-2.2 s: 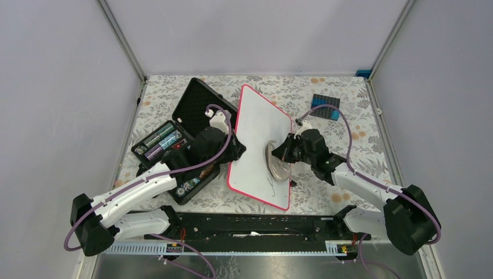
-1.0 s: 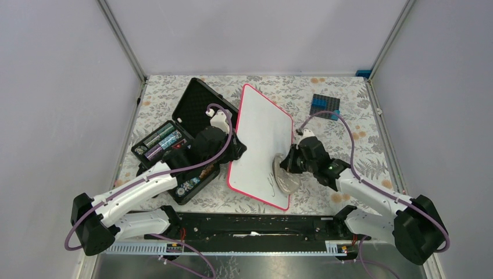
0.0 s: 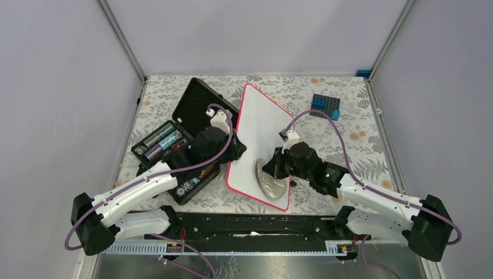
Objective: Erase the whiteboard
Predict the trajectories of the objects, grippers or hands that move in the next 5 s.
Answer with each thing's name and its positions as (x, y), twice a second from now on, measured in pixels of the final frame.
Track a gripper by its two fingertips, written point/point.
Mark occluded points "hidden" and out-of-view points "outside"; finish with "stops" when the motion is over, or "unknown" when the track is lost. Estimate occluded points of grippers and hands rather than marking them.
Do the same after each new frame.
grey wiping pad: (270, 180) (280, 188) (271, 190) (283, 194) (287, 197) (271, 194) (282, 209) (266, 197) (283, 210) (264, 202) (284, 217)
robot's right gripper: (264, 168)/(264, 168) (281, 176)/(281, 176) (260, 178)/(260, 178) (282, 183)/(282, 183) (277, 193)/(277, 193) (266, 182)/(266, 182) (280, 198)/(280, 198) (255, 182)/(255, 182) (278, 199)/(278, 199) (253, 188)/(253, 188) (277, 205)/(277, 205)

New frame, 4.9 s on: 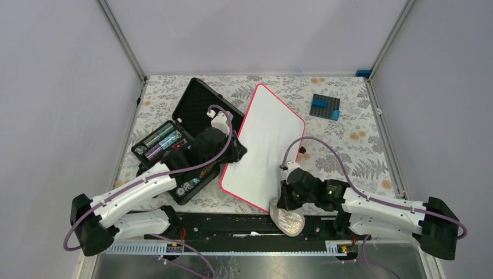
grey wiping pad: (287, 217) (278, 213) (285, 208) (295, 162) (309, 147) (299, 159) (299, 165) (326, 157) (349, 165) (351, 173) (351, 172)
robot's left gripper: (242, 149)/(245, 149) (242, 149)/(245, 149) (242, 149)/(245, 150) (242, 149)/(245, 149) (245, 145)/(248, 145) (245, 144)/(248, 144) (245, 144)/(248, 144) (237, 142)/(251, 144) (222, 129)/(244, 134) (189, 107)/(215, 110) (177, 84)/(206, 87)
robot's right gripper: (278, 205)/(278, 205) (254, 189)/(254, 189) (275, 197)/(275, 197) (286, 151)/(286, 151) (310, 135)/(310, 135) (297, 147)/(297, 147) (296, 157)/(296, 157) (334, 147)/(334, 147) (358, 158)/(360, 159) (347, 123)/(368, 137) (371, 80)/(393, 94)

